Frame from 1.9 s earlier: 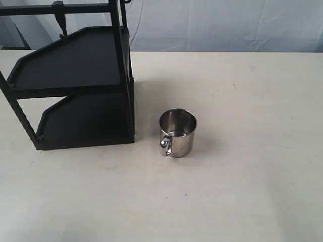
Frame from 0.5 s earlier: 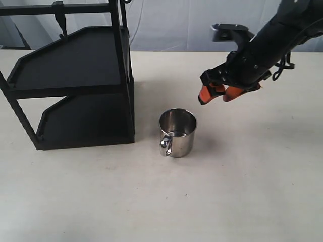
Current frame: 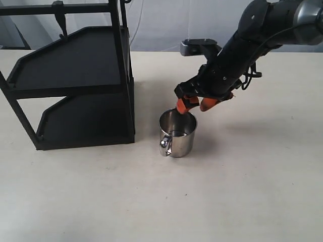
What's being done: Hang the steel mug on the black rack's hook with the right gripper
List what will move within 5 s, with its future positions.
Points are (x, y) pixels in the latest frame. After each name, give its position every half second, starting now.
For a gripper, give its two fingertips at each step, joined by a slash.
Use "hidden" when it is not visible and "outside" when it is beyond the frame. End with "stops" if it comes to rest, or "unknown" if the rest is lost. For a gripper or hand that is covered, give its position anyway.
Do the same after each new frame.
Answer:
steel mug: (178, 133) (179, 133) (151, 141) (111, 136) (84, 110) (65, 85) (76, 78) (48, 66) (59, 65) (62, 65) (63, 65)
robot's right gripper: (178, 114)/(202, 109) (187, 127)/(193, 125) (181, 145)/(183, 145) (115, 189)/(117, 192) (99, 135)/(100, 138) (82, 114)/(83, 117) (87, 109)/(88, 112) (60, 96)/(61, 99) (69, 95)/(70, 98) (72, 93)/(73, 97) (72, 94)/(73, 97)

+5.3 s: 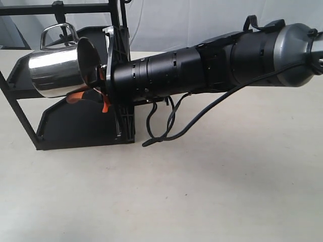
steel mug: (63, 65) (64, 66) (66, 72) (67, 75) (70, 75) (72, 74) stops
robot's right gripper: (72, 94)/(73, 97) (73, 95)/(73, 98) (75, 100)/(75, 103) (77, 103)/(78, 106) (81, 102)/(82, 105) (86, 102)/(87, 105) (87, 103)/(88, 106) stops

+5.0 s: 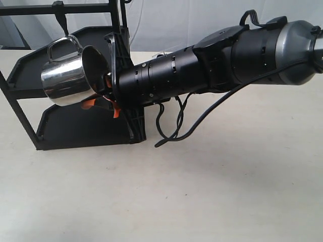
robot's right gripper: (89, 103)/(90, 106) (90, 102)/(91, 105) (91, 103)/(91, 106) (90, 94)/(95, 112) (89, 85)/(98, 114) (90, 85)/(98, 113) (92, 79)/(100, 107) (102, 67)/(112, 96) (108, 61)/(118, 90) (111, 56)/(123, 85) (132, 56)/(147, 86)

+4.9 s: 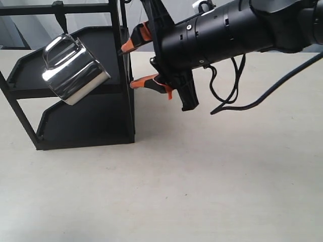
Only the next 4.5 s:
robot's right gripper: (124, 54)/(138, 84) (170, 57)/(191, 80) (216, 45)/(244, 56) outside outside outside outside outside outside outside

